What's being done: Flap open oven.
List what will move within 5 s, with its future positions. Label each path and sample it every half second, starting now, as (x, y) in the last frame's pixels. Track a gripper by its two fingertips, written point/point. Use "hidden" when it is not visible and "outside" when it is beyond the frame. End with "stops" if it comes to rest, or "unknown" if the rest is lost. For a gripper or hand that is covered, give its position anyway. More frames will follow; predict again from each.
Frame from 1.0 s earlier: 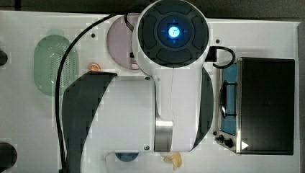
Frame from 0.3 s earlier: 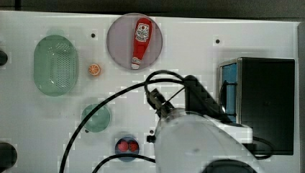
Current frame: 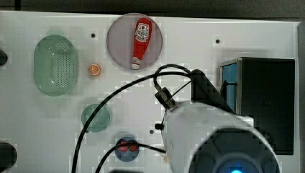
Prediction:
blue oven door with black handle: (229, 99) (229, 99) (229, 99) (229, 99) (229, 99) (229, 99) (229, 99) (228, 99) (219, 99) (209, 98) (202, 98)
robot gripper: (198, 129)/(208, 134) (198, 109)/(207, 114) (235, 114)/(241, 120) (238, 106)/(243, 112) (241, 99)/(244, 104) (239, 94)/(241, 99) (232, 93)/(234, 98) (225, 93)/(226, 97) (218, 92)/(218, 96) (204, 92)/(204, 97) (189, 94)/(189, 99)

